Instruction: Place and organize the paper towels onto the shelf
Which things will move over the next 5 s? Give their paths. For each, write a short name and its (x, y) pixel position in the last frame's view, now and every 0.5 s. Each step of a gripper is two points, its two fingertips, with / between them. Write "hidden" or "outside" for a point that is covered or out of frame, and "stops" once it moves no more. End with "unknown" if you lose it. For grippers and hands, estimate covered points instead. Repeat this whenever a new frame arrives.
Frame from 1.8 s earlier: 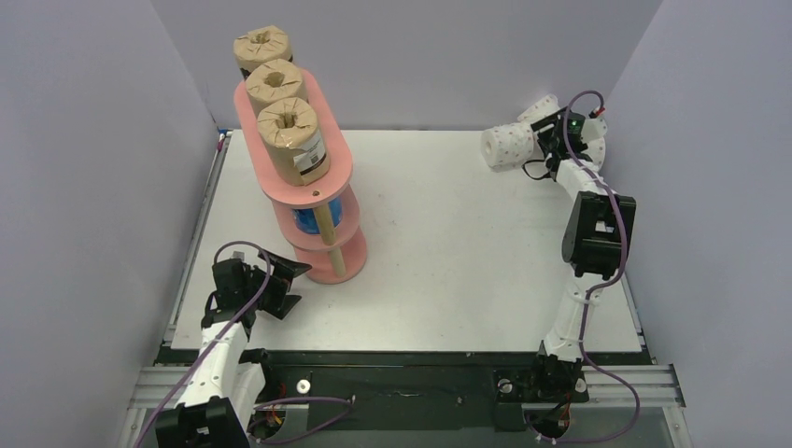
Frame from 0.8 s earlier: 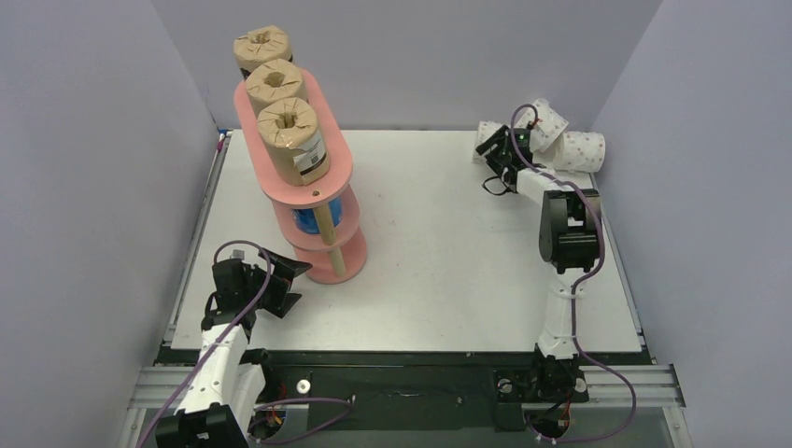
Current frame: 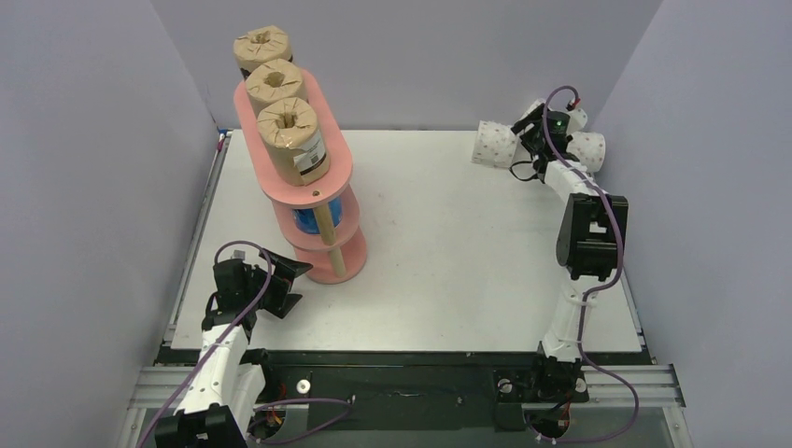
white dotted paper roll: (495, 145) (493, 144) (483, 141) (482, 141) (482, 141) (480, 139) (483, 140) (488, 147) (467, 176) (438, 220) hidden
robot's right gripper: (516, 126)/(533, 143) (492, 140)/(509, 155) (468, 155)/(486, 169) (486, 140)/(504, 155) (481, 141)/(500, 157) (479, 136)/(495, 151) (479, 143)/(486, 150) (482, 150)/(490, 157) (471, 164)/(481, 170) (441, 232)/(455, 228) (432, 273)/(442, 263)

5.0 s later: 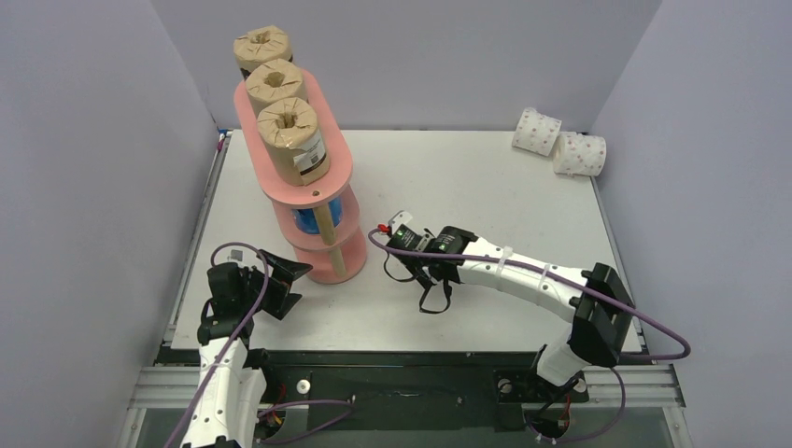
white dotted paper roll: hidden hidden (429, 266) (429, 266) (429, 266) (429, 268) (415, 235) (396, 227) (378, 227) (362, 229) (350, 234)
robot's right gripper: (431, 274)/(442, 264) (423, 279)/(441, 262) (441, 239)/(475, 234) (436, 247)/(465, 249) (434, 251)/(460, 253) (436, 258)/(451, 258) (429, 229)/(442, 229) (405, 218)/(418, 219) (385, 212)/(397, 213) (372, 217)/(384, 219) (357, 221)/(368, 223)

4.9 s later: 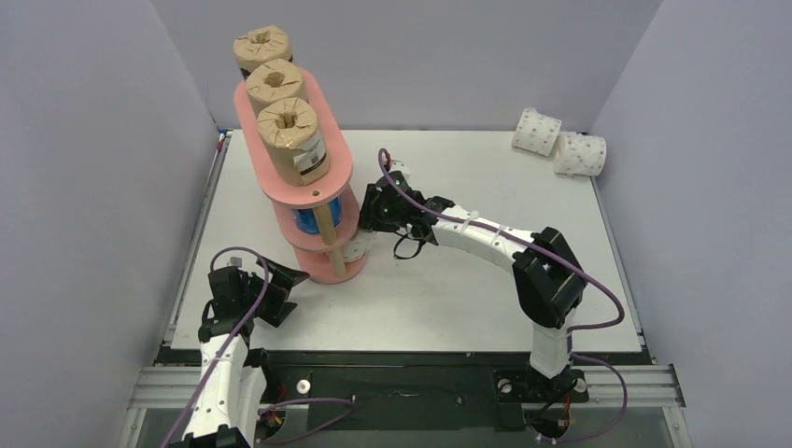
robot's left gripper: (294, 303)/(307, 274) (294, 303)/(307, 274) (294, 302)/(306, 273) (294, 302)/(306, 273) (296, 297)/(304, 273) (294, 269)/(295, 265) (293, 264)/(294, 260) (292, 262)/(293, 259) (294, 259)/(295, 254) (298, 256)/(301, 247) (301, 251)/(303, 243)
robot's right gripper: (358, 221)/(369, 222) (354, 223)/(375, 225) (354, 222)/(377, 225) (360, 220)/(382, 224) (393, 210)/(399, 211) (375, 217)/(380, 218) (355, 221)/(360, 222) (352, 220)/(357, 221) (363, 226)/(378, 232) (352, 230)/(367, 236) (340, 222)/(352, 229)

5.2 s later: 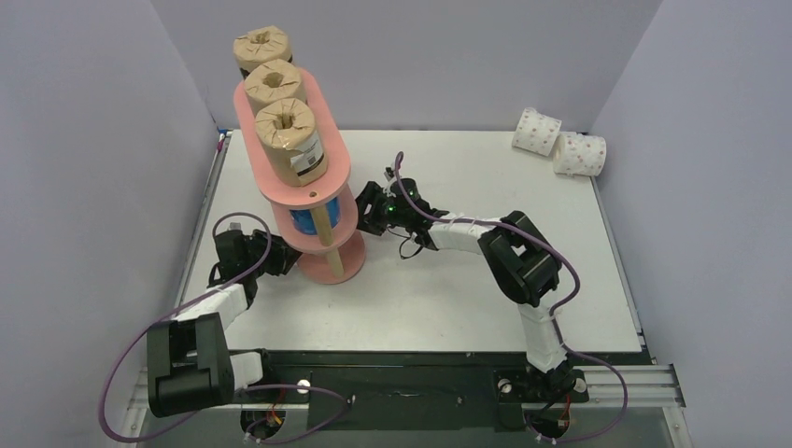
robot's left gripper: (301, 249)/(302, 240) (297, 234)/(298, 224) (297, 224)/(298, 215) (298, 216)/(298, 207) (294, 215)/(295, 202) (271, 245)/(275, 213) (263, 265)/(270, 232) (274, 280)/(285, 250) (284, 288)/(295, 259) stops
robot's right gripper: (338, 216)/(350, 224) (333, 203)/(343, 212) (327, 188)/(337, 198) (327, 183)/(336, 192) (329, 181)/(339, 192) (370, 182)/(380, 197) (436, 170)/(449, 184) (536, 170)/(550, 189) (604, 148)/(617, 171) (596, 152)/(611, 173) (594, 142)/(610, 163)

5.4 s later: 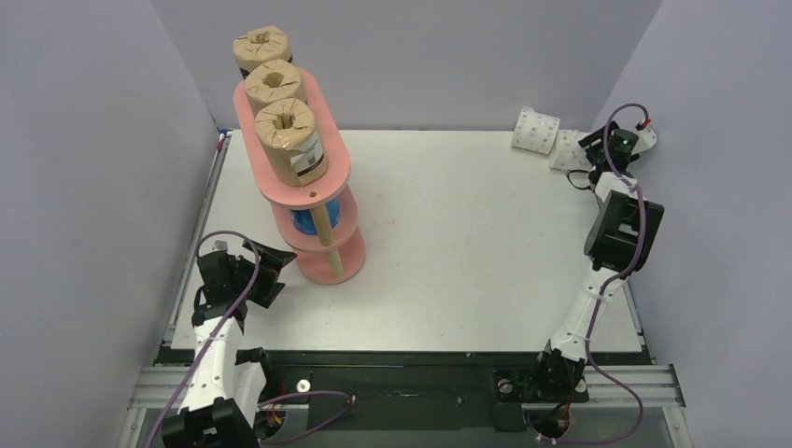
white dotted paper roll: (535, 131) (521, 131) (520, 131) (520, 131) (519, 131) stops
white dotted paper roll: (575, 152) (550, 160) (547, 160) (546, 161) (544, 159) (541, 157) (538, 160) (536, 162) (511, 155) (458, 199) hidden
robot's right gripper: (585, 140)/(599, 157) (556, 156)/(569, 173) (568, 139)/(582, 159) (556, 145)/(570, 167) (560, 150)/(566, 165) (560, 142)/(563, 156) (553, 149)/(558, 167) (549, 159)/(551, 168) (544, 157)/(549, 165) (472, 188)/(483, 191) (409, 255)/(420, 249)

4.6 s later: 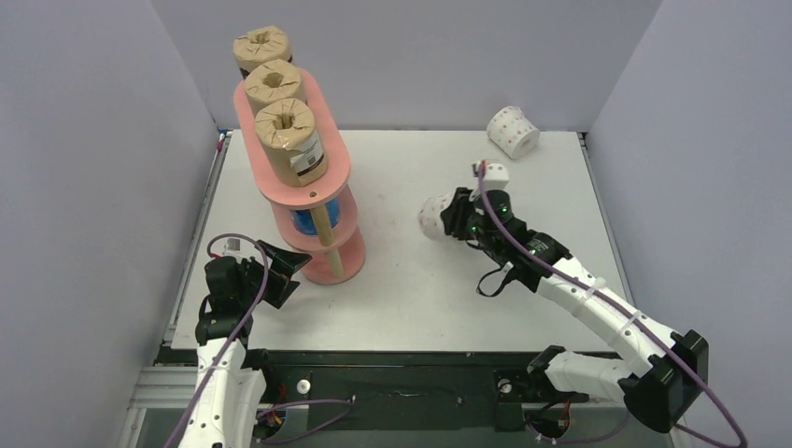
white dotted paper roll: (441, 217) hidden hidden hidden (427, 272) (427, 272) (427, 272) (428, 273) (414, 253) (397, 234) (382, 228)
robot's right gripper: (445, 213)/(456, 213) (408, 265)/(419, 259) (411, 275)/(421, 267) (405, 279)/(427, 263) (407, 254)/(442, 240) (439, 257)/(470, 258) (432, 258)/(458, 260) (435, 262)/(451, 262) (430, 243)/(442, 244) (402, 220)/(414, 220) (384, 218)/(395, 219)

